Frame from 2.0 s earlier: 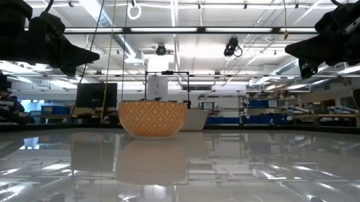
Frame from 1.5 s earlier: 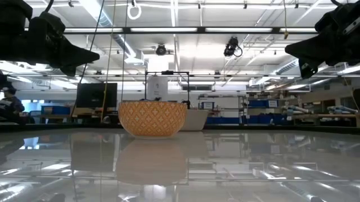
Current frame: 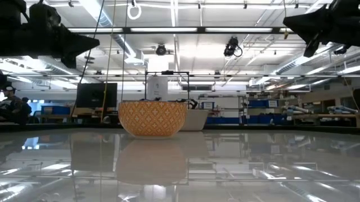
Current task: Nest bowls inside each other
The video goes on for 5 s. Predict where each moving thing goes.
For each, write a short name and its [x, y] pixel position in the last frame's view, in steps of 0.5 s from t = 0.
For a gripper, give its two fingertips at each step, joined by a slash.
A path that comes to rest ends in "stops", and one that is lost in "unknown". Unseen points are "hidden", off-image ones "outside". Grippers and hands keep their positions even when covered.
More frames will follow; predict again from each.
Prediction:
robot's left gripper: [98, 42]/[98, 42] [102, 42]/[102, 41] [117, 60]/[119, 57] [124, 55]/[122, 50] [120, 52]/[116, 47] [125, 43]/[120, 36] [128, 61]/[124, 53] [130, 66]/[127, 61] stops
robot's right gripper: [283, 21]/[283, 22] [270, 55]/[271, 57] [240, 64]/[245, 71] [196, 70]/[199, 77] [268, 88]/[267, 93] outside/[352, 84] outside outside outside outside outside

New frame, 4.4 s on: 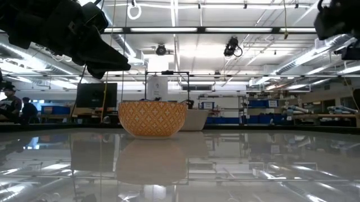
pink plastic bowl: hidden hidden hidden hidden [337, 62] [195, 54] [196, 48] [187, 53] [180, 50] [170, 33] [63, 30]
robot's left gripper: [130, 67]/[128, 61] [130, 67]/[128, 61] [130, 67]/[128, 62] [129, 72]/[127, 67] [131, 60]/[129, 55] [144, 15]/[144, 8] [153, 37]/[162, 34] [155, 36]/[164, 31] [150, 42]/[157, 40] [141, 30]/[141, 30] [90, 41]/[90, 41]
robot's right gripper: outside outside outside outside [324, 96]/[322, 97] [215, 59]/[216, 60] [215, 47]/[215, 47] [210, 51]/[210, 51] [203, 45]/[204, 45] [204, 17]/[213, 17] outside

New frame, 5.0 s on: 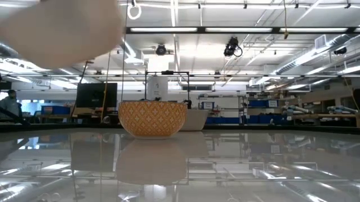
pink plastic bowl: [63, 30] [35, 51] [6, 71] [2, 77] [3, 75] [3, 78] stops
robot's left gripper: [90, 41]/[90, 41] outside outside outside outside outside outside outside outside [6, 49]/[4, 44] [66, 58]/[69, 54]
robot's right gripper: outside outside outside/[217, 5] [199, 67]/[209, 72] [202, 95]/[213, 99] [203, 96]/[213, 101] [203, 97]/[213, 101] [203, 97]/[213, 101] [204, 98]/[214, 102] [208, 98]/[218, 101] [210, 97]/[220, 102]

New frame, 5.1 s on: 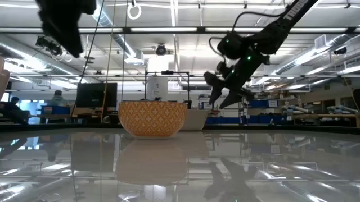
off-white bowl: [187, 120] [181, 117] [179, 114] [173, 102] [162, 79] [153, 71] [99, 53] hidden hidden hidden hidden
robot's left gripper: [78, 58]/[82, 54] [97, 60]/[102, 57] [105, 63]/[110, 61] [116, 63]/[122, 61] [133, 61]/[138, 58] [133, 63]/[135, 63] [92, 45]/[92, 45] [14, 14]/[14, 14] outside outside outside
robot's right gripper: [210, 104]/[220, 108] [193, 113]/[203, 117] [194, 124]/[197, 125] [184, 105]/[184, 105] [177, 72]/[177, 72] [176, 67]/[176, 67] [170, 33]/[180, 42] outside/[175, 20] [168, 3]/[176, 24] [172, 60]/[183, 72] [173, 92]/[185, 101]

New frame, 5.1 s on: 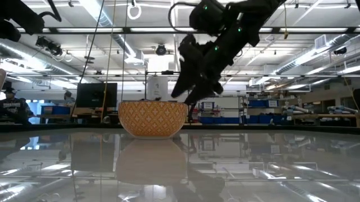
orange patterned bowl with blue interior: [152, 119] [145, 118] [144, 118] [149, 113] [154, 106] [155, 87] [135, 78] [103, 80] [36, 41] [1, 16] hidden
robot's left gripper: outside outside [49, 39]/[39, 25] [91, 64]/[89, 55] [117, 69]/[119, 58] [140, 61]/[143, 57] [145, 69]/[148, 70] [121, 76]/[121, 77] [41, 34]/[40, 33] outside outside
robot's right gripper: [173, 96]/[184, 104] [166, 112]/[173, 120] [162, 86]/[170, 96] [167, 108]/[178, 114] [165, 110]/[165, 111] [169, 75]/[170, 75] [168, 69]/[170, 69] [149, 31]/[160, 38] outside/[189, 6] [176, 9]/[186, 16] [175, 13]/[184, 20]

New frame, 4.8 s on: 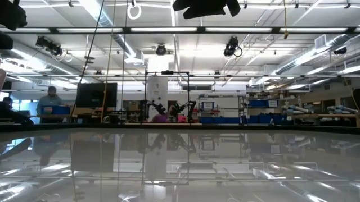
robot's left gripper: outside outside [135, 38]/[134, 35] [143, 15]/[142, 13] [105, 24]/[104, 22] [99, 43]/[98, 41] [99, 50]/[98, 48] [98, 46]/[97, 45] [94, 46]/[93, 44] [94, 50]/[93, 49] [94, 50]/[93, 49]
robot's right gripper: [175, 10]/[185, 18] [175, 5]/[183, 14] outside [260, 8]/[260, 9] [279, 19]/[279, 19] [280, 42]/[280, 42] [283, 45]/[283, 45] [283, 37]/[283, 37] [289, 31]/[289, 31] [285, 39]/[284, 40] [285, 39]/[284, 40]

